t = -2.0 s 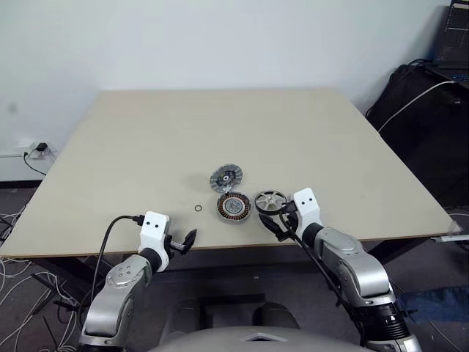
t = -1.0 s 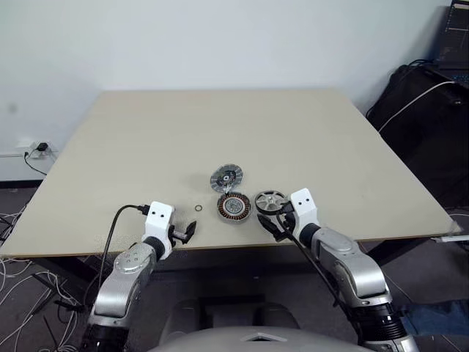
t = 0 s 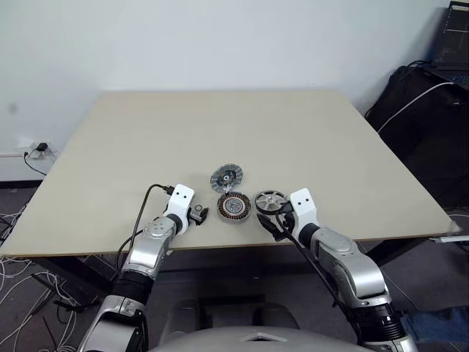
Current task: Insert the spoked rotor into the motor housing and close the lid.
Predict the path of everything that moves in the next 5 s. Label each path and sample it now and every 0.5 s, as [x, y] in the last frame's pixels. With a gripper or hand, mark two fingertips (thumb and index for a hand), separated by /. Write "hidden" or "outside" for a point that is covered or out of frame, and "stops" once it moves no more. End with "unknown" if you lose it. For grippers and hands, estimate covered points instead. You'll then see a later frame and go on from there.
small metal ring: [199, 208] [197, 208] [224, 197] [233, 202] [234, 205] [234, 205] [234, 205] hidden hidden hidden hidden
left gripper: [208, 208]/[187, 204] [202, 208]/[197, 207] [226, 197]/[222, 194] [236, 200]/[232, 198] [242, 203]/[229, 198] [228, 197]/[222, 195] [212, 209]/[210, 207] [209, 213]/[207, 212] stops
right gripper: [256, 215]/[259, 213] [256, 215]/[259, 213] [255, 214]/[257, 213] [255, 214]/[257, 213] [255, 214]/[257, 213] [250, 210]/[253, 208] [237, 202]/[240, 200] [231, 202]/[233, 200] stops

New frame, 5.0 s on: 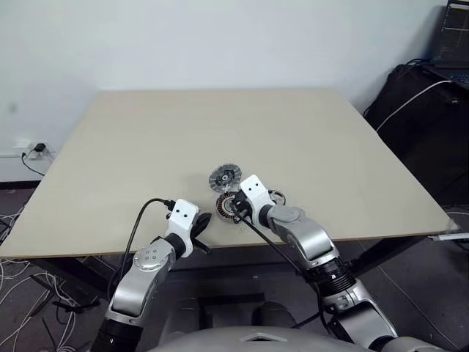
spoked rotor: [270, 202] [270, 202] [267, 201] [265, 199] [264, 199] [263, 197] [268, 192] [261, 189] [245, 192] [238, 196] [233, 199]
left gripper: [212, 214]/[210, 213] [210, 215]/[208, 213] [213, 215]/[210, 213] [214, 216]/[211, 214] [213, 217]/[211, 216] [213, 217]/[211, 216] [213, 217]/[210, 216] [211, 218]/[209, 217] [210, 220]/[207, 219] stops
right gripper: [230, 205]/[232, 202] [254, 188]/[257, 186] [281, 207]/[284, 205] [273, 201]/[275, 196] [266, 199]/[263, 193] [265, 201]/[264, 194] [273, 198]/[272, 193] [268, 197]/[267, 192] [253, 202]/[251, 196] [246, 204]/[245, 196] [241, 206]/[240, 197]

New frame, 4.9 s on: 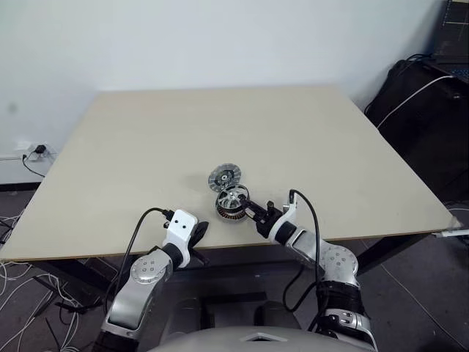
round gray motor lid: [224, 178] [224, 178] [224, 178] [223, 178] [223, 179] [223, 179] [223, 179] [223, 178] [223, 179] [231, 180] [238, 181]
right gripper: [242, 206]/[240, 197] [239, 207]/[238, 200] [255, 199]/[254, 194] [245, 198]/[246, 195] [232, 200]/[235, 197] [226, 202]/[229, 199] [232, 212]/[236, 203] [235, 215]/[237, 200] [235, 219]/[239, 194] [231, 218]/[242, 194] [227, 215]/[245, 196]

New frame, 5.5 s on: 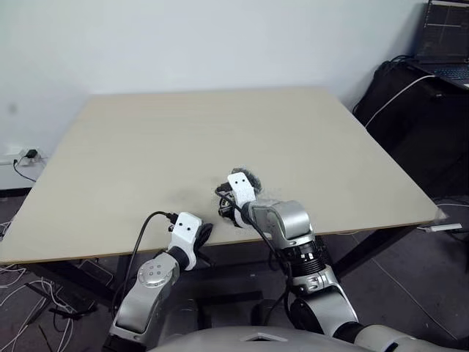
round gray motor lid: [245, 182] [249, 181] [250, 181] [250, 181] [251, 181] [251, 181] [256, 182] [257, 185] [254, 187] stops
right gripper: [222, 213]/[247, 197] [234, 220]/[246, 195] [240, 221]/[244, 193] [243, 221]/[242, 192] [245, 221]/[242, 192] [245, 221]/[243, 192] [238, 218]/[245, 192] [227, 213]/[244, 192] [224, 192]/[243, 176] [231, 146]/[248, 135] [266, 144]/[288, 138]

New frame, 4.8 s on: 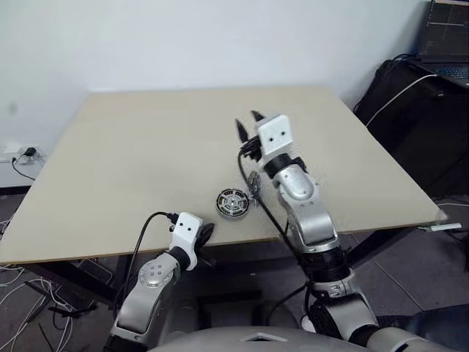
round gray motor lid: [254, 188] [253, 188] [248, 188] [238, 193] [230, 201] [230, 200] [231, 199] [235, 195] [239, 191] [238, 193] [233, 197]
right gripper: [236, 119]/[251, 111] [271, 166]/[301, 160] [251, 182]/[283, 174] [235, 189]/[261, 179] [222, 197]/[247, 185] [215, 177]/[222, 173] [219, 166]/[222, 163] [223, 162]/[226, 160] [232, 163]/[236, 161] [245, 169]/[252, 165] [237, 186]/[253, 178]
human hand: outside outside outside outside outside [381, 213]/[370, 204] [307, 207]/[281, 201] [248, 198]/[221, 192] [245, 192]/[230, 181] outside outside

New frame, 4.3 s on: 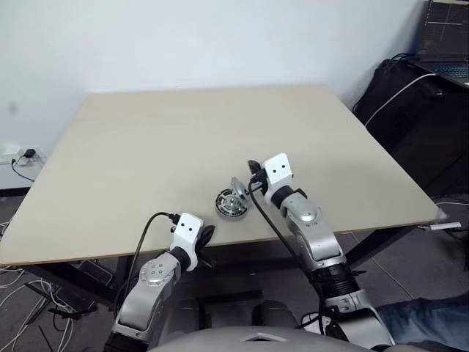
round gray motor lid: [240, 191] [235, 195] [230, 199] stops
left gripper: [215, 227]/[212, 225] [215, 226]/[212, 225] [215, 226]/[212, 224] [214, 226]/[211, 225] [214, 227]/[211, 226] [213, 228]/[210, 226] [211, 229]/[208, 227] [210, 229]/[207, 227] [210, 229]/[207, 227] [210, 229]/[207, 227] [209, 217]/[206, 216]
right gripper: [248, 162]/[252, 160] [240, 179]/[253, 173] [233, 196]/[253, 186] [230, 201]/[252, 188] [233, 206]/[248, 187] [228, 212]/[240, 189] [222, 212]/[233, 189] [223, 209]/[234, 190] stops

